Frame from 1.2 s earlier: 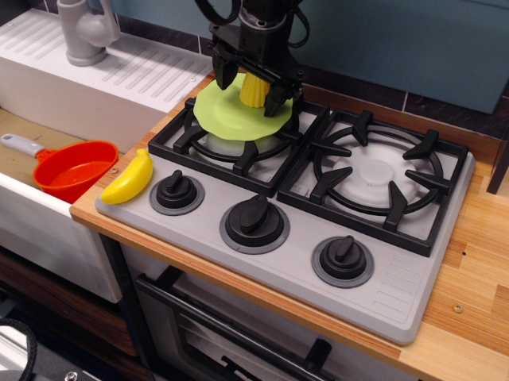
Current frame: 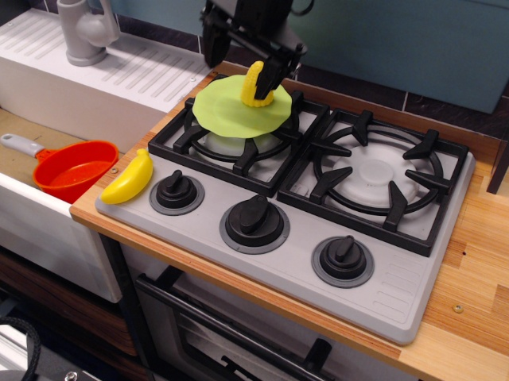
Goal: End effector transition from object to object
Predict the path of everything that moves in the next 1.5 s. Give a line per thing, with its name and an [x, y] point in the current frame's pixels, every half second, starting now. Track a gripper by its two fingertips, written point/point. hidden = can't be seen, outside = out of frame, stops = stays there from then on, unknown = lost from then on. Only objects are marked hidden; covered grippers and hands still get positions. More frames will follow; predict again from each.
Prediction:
black robot gripper: [212, 67]/[260, 99] [169, 83]/[216, 114] [134, 123]/[180, 155] [111, 147]/[157, 179]

